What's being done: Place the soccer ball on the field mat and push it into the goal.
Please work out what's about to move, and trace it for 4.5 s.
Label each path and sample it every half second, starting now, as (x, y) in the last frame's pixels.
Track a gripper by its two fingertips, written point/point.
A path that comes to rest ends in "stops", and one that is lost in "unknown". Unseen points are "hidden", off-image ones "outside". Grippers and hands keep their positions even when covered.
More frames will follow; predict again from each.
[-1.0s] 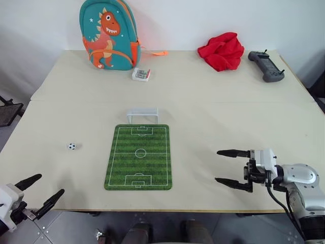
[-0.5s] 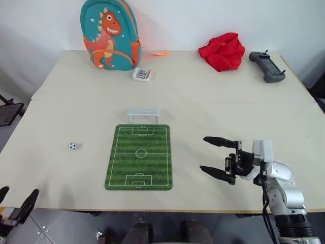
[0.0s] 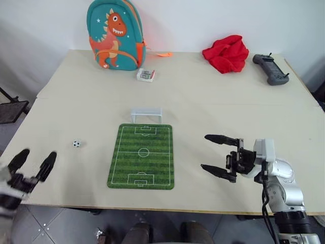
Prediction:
small soccer ball: (77, 144) (71, 147) (73, 145) (121, 161) (142, 181) (141, 179) (140, 176) stops
left gripper: (28, 149)/(55, 152) (61, 140)/(83, 144) (72, 143)/(80, 145) (122, 157)/(125, 165) (143, 175)/(145, 186) (142, 170)/(144, 184) (141, 166)/(143, 182) (131, 180)/(133, 192) (138, 188)/(139, 192) (143, 178)/(145, 182)
right gripper: (205, 137)/(201, 165) (201, 135)/(196, 163) (201, 134)/(194, 161) (209, 148)/(210, 178) (212, 159)/(216, 189) (211, 160)/(215, 190) (210, 161)/(213, 191) (209, 157)/(212, 187) (212, 159)/(213, 190) (213, 162)/(214, 193)

